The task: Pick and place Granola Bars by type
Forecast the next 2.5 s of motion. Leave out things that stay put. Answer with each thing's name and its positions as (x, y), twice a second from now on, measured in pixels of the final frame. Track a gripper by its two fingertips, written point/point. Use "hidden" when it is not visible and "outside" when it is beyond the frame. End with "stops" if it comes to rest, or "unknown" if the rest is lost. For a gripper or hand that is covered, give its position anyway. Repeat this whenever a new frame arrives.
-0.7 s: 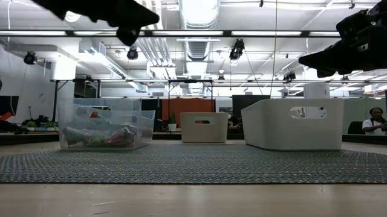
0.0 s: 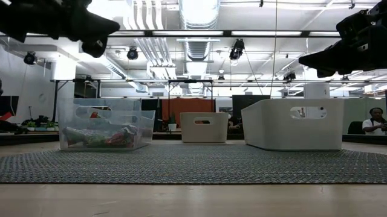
robot's left gripper: (117, 19)/(117, 19) (102, 25)/(102, 25) (95, 41)/(95, 41) (98, 57)/(98, 57) (96, 71)/(96, 71) (97, 74)/(97, 74)

